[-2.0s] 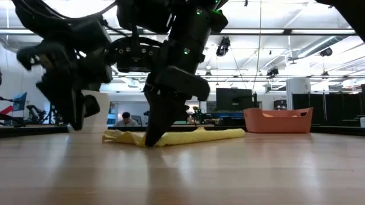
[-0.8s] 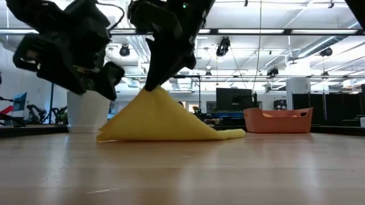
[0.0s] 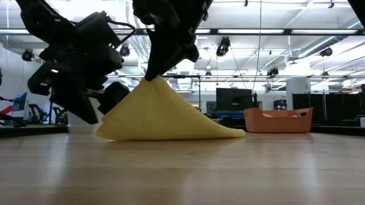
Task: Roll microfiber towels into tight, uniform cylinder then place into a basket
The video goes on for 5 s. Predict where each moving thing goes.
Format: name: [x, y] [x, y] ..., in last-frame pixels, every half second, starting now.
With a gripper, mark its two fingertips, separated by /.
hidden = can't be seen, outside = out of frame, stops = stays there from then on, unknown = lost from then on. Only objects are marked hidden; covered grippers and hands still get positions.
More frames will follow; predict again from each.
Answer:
yellow microfiber towel: [161, 117] [160, 117] [150, 107] [140, 96] [136, 112] [134, 113] [132, 110] [130, 107] [134, 108] [146, 102] [149, 103]
robot's left gripper: [119, 125]/[97, 124] [124, 119]/[111, 117] [102, 123]/[101, 123] [95, 53]/[95, 53] [90, 85]/[90, 85] [129, 90]/[129, 90] [127, 44]/[127, 44] [107, 61]/[107, 61] [108, 58]/[108, 58] [135, 45]/[135, 45] [143, 46]/[143, 46]
robot's right gripper: [149, 79]/[149, 79] [149, 79]/[149, 79] [152, 81]/[152, 81] [154, 50]/[154, 50] [170, 65]/[170, 65] [198, 91]/[198, 91] [196, 36]/[196, 36] [206, 59]/[206, 60] [195, 51]/[195, 52] [163, 28]/[170, 47] [151, 69]/[168, 77]

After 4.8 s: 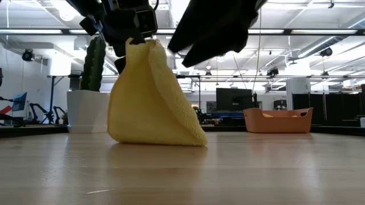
yellow microfiber towel: [149, 102] [149, 104] [149, 103] [150, 102] [153, 102] [159, 95] [151, 96] [158, 106] [169, 117] [170, 128] [173, 130]
robot's left gripper: [142, 45]/[142, 45] [142, 45]/[142, 45] [141, 45]/[141, 45] [143, 43]/[143, 43] [143, 42]/[143, 42] [139, 38]/[139, 38] [111, 54]/[111, 54] [123, 73]/[123, 73] [136, 76]/[136, 76] [130, 107]/[130, 107] [136, 110]/[135, 108]
robot's right gripper: [172, 50]/[183, 64] [135, 77]/[157, 79] [125, 37]/[155, 54] [142, 59]/[171, 72] [149, 72]/[177, 82] [191, 76]/[196, 77] [195, 62]/[195, 62] [204, 78]/[204, 78] [196, 94]/[196, 94] [199, 121]/[200, 121] [204, 131]/[204, 131]

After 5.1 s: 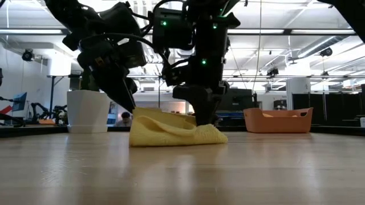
robot's left gripper: [135, 111]/[133, 109] [136, 112]/[133, 106] [128, 116]/[124, 112] [125, 117]/[121, 113] [153, 68]/[149, 52] [176, 106]/[172, 96] [182, 129]/[181, 125] [185, 124]/[185, 121] [183, 129]/[179, 129] [183, 139]/[181, 139] [187, 134]/[188, 133]
robot's right gripper: [202, 131]/[202, 131] [197, 131]/[198, 131] [192, 131]/[197, 128] [185, 110]/[193, 109] [192, 82]/[197, 85] [212, 76]/[213, 87] [215, 111]/[211, 117] [203, 109]/[200, 111] [201, 108]/[199, 109] [201, 108]/[200, 110] [203, 125]/[202, 126]

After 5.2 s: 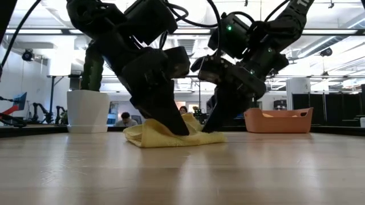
yellow microfiber towel: [174, 133] [176, 133] [177, 133] [177, 134] [178, 134] [178, 134] [179, 133] [182, 132] [185, 133] stops
robot's left gripper: [186, 134]/[186, 133] [173, 123]/[173, 123] [168, 114]/[166, 112] [180, 135]/[176, 132] [182, 140]/[179, 140] [181, 136]/[181, 136] [172, 130]/[172, 130] [154, 122]/[154, 122] [151, 117]/[152, 117] [189, 78]/[194, 68] [186, 122]/[192, 117]
robot's right gripper: [203, 133]/[202, 134] [211, 140]/[210, 140] [211, 140]/[211, 141] [210, 140]/[210, 140] [210, 140]/[210, 140] [210, 140]/[210, 140] [211, 140]/[211, 141] [214, 141]/[213, 142] [219, 141]/[218, 142] [212, 121]/[212, 121] [213, 132]/[212, 133]

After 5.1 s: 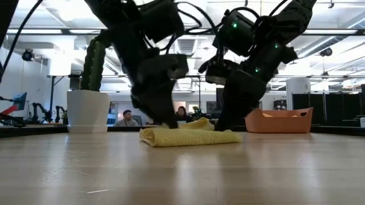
yellow microfiber towel: [188, 134] [188, 135] [188, 135] [188, 135] [188, 135] [189, 135] [198, 136] [210, 138] [221, 135] [216, 131] [206, 128]
robot's left gripper: [175, 128]/[180, 124] [164, 117]/[168, 115] [176, 78]/[176, 72] [178, 91]/[175, 84] [182, 120]/[181, 118] [174, 140]/[172, 140] [173, 148]/[174, 147] [166, 145]/[166, 145] [166, 107]/[166, 106] [183, 111]/[183, 99] [189, 127]/[194, 117]
robot's right gripper: [214, 136]/[214, 136] [215, 138]/[216, 138] [213, 104]/[212, 104] [249, 105]/[235, 106] [244, 130]/[229, 126] [241, 146]/[225, 140] [234, 146]/[225, 144] [248, 143]/[248, 143] [263, 130]/[262, 131] [254, 126]/[254, 126] [243, 117]/[243, 117]

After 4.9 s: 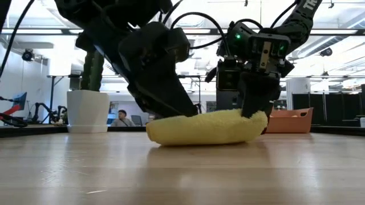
yellow microfiber towel: [208, 129] [199, 126] [197, 127] [199, 125] [201, 122] [198, 124] [198, 126] [200, 129] [194, 133] [190, 135] [197, 135]
robot's left gripper: [190, 124]/[194, 114] [188, 130]/[193, 120] [189, 128]/[190, 126] [181, 132]/[181, 132] [176, 131]/[176, 131] [169, 134]/[169, 134] [161, 132]/[161, 132] [174, 144]/[174, 144] [175, 139]/[175, 139] [138, 129]/[135, 121] [147, 57]/[131, 36]
robot's right gripper: [245, 121]/[245, 122] [232, 115]/[232, 116] [229, 116]/[229, 117] [241, 106]/[241, 107] [238, 94]/[237, 95] [243, 92]/[236, 96] [251, 50]/[227, 56] [227, 92]/[215, 91] [214, 140]/[213, 140] [221, 154]/[221, 154] [222, 136]/[222, 136]

